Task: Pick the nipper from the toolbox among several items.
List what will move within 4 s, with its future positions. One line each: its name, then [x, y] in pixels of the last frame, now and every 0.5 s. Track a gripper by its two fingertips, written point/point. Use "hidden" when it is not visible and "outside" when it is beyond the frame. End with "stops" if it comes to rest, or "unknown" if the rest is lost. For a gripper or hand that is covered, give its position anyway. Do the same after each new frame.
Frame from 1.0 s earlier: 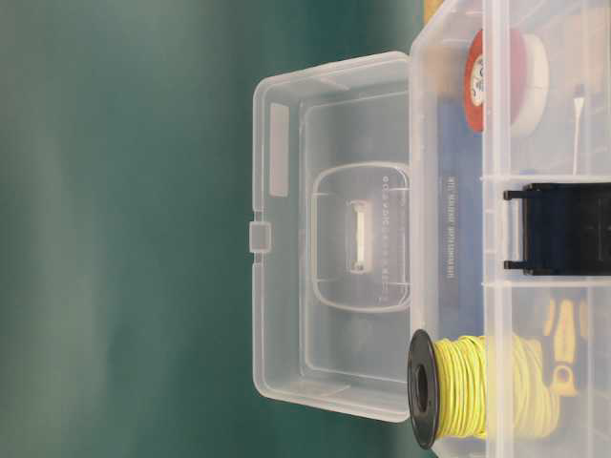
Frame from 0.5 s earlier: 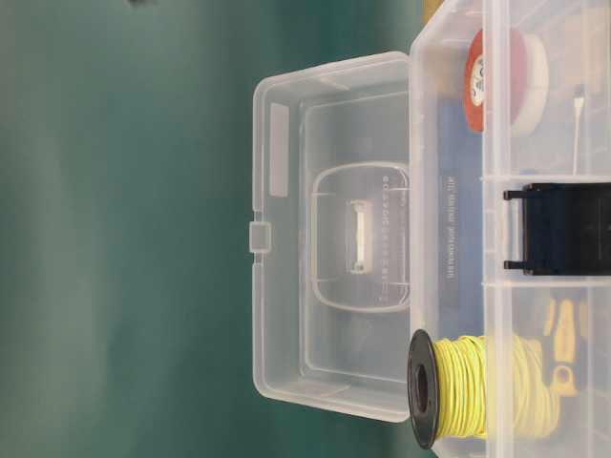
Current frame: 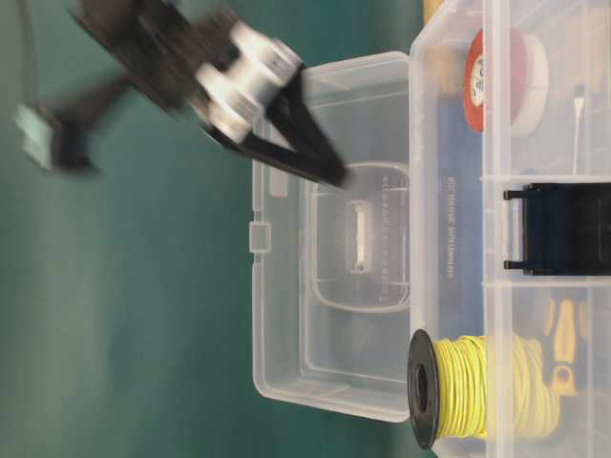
blue-handled nipper: hidden hidden hidden [418, 245] [310, 224] hidden hidden hidden hidden
black robot gripper: [349, 177]/[342, 185] [515, 230]/[501, 234] [524, 231]/[515, 235] [421, 213]/[413, 220] [309, 186]/[303, 196] outside outside [455, 117]/[408, 143] [219, 25]/[209, 33]

